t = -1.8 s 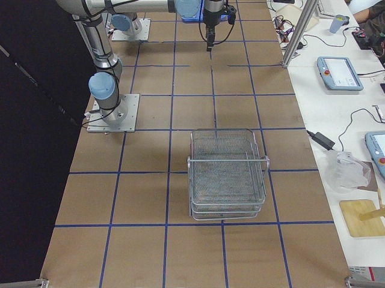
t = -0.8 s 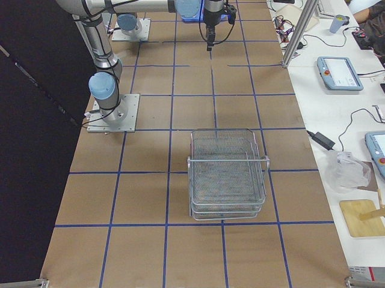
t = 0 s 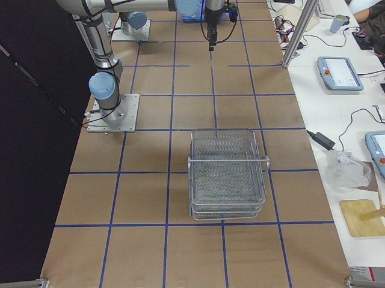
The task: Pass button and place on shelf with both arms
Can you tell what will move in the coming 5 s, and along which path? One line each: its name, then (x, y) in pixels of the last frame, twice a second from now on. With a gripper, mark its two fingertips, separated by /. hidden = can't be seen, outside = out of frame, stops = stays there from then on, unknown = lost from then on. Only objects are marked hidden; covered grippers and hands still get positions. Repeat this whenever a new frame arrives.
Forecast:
robot's left gripper: (204, 0)/(203, 7) (202, 5)/(201, 11) (200, 9)/(200, 13) (202, 9)/(201, 12) (213, 7)/(211, 10) (221, 16)/(217, 18) (224, 28)/(218, 28) (222, 33)/(215, 34) (218, 34)/(211, 34) stops
robot's right gripper: (209, 39)/(211, 51) (209, 40)/(210, 52) (209, 40)/(210, 52) (210, 40)/(211, 52) (211, 40)/(212, 52) (212, 40)/(213, 52) (213, 40)/(216, 54) (208, 35)/(221, 47) (213, 33)/(231, 40) (208, 32)/(226, 32) (207, 29)/(225, 27)

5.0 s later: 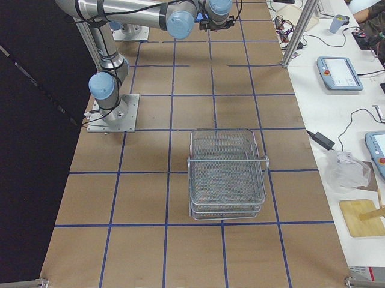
red-capped push button: hidden hidden hidden hidden hidden hidden hidden (233, 102) (229, 119) (224, 138) (220, 151)
robot's left gripper: (218, 32)/(211, 33) (218, 32)/(210, 33) (217, 31)/(210, 32) (216, 30)/(208, 30) (216, 29)/(208, 29) (219, 23)/(207, 24) (225, 10)/(209, 13) (221, 5)/(209, 9) outside/(206, 3) outside outside
robot's right gripper: (207, 29)/(225, 27) (208, 27)/(226, 26) (207, 24)/(224, 24) (207, 25)/(225, 25) (211, 27)/(220, 26) (211, 27)/(220, 26) (218, 43)/(227, 44) (229, 103)/(238, 106) (222, 142)/(231, 146) (218, 141)/(228, 148) (213, 119)/(229, 132)

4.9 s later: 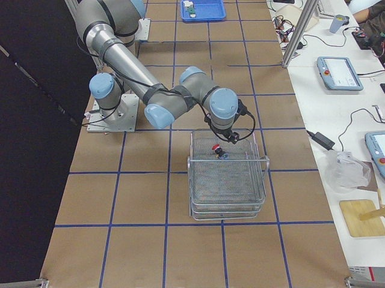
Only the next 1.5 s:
robot's right gripper: (213, 128)/(229, 140) (213, 77)/(226, 90) (208, 36)/(213, 49) (207, 36)/(207, 48)

